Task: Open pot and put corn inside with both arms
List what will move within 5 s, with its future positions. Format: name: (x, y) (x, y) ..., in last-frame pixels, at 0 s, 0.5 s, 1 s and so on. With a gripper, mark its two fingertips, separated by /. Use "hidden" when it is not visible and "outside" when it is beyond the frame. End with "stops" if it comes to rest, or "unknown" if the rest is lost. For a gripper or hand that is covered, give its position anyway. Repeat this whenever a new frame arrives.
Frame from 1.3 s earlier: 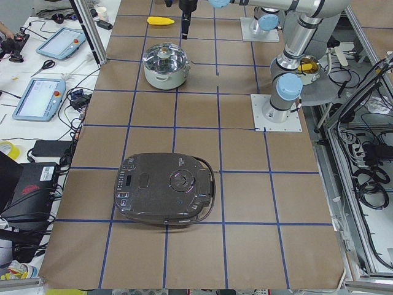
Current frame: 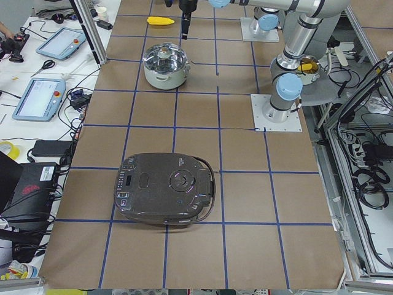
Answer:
glass pot lid: (165, 57) (165, 57) (165, 57) (165, 57) (165, 57) (165, 57) (165, 57) (165, 57) (165, 57) (164, 60) (160, 74)
left gripper: (185, 39)/(185, 36) (185, 39)/(185, 36) (184, 40)/(184, 36) (183, 40)/(183, 37) (173, 46)/(173, 43) (164, 53)/(164, 48) (162, 54)/(162, 51) (161, 55)/(162, 51) (162, 54)/(162, 51) (161, 57)/(161, 54) (157, 71)/(157, 68)

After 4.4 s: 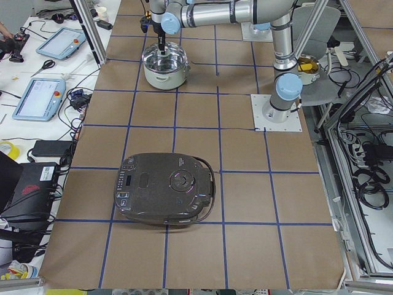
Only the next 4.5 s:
glass pot lid: (165, 57) (161, 70) (158, 84) (158, 98) (163, 112) (168, 125) stops
left gripper: (162, 53)/(162, 50) (158, 67)/(158, 64) (153, 81)/(154, 78) (154, 95)/(154, 91) (160, 109)/(160, 105) (165, 123)/(166, 119) (163, 123)/(164, 117) (160, 102)/(161, 97) (170, 69)/(170, 64) (181, 45)/(181, 42)
right gripper: outside outside outside (160, 29)/(160, 25) (163, 40)/(163, 36) (166, 51)/(166, 47) (165, 27)/(165, 23) (172, 9)/(172, 6) outside outside

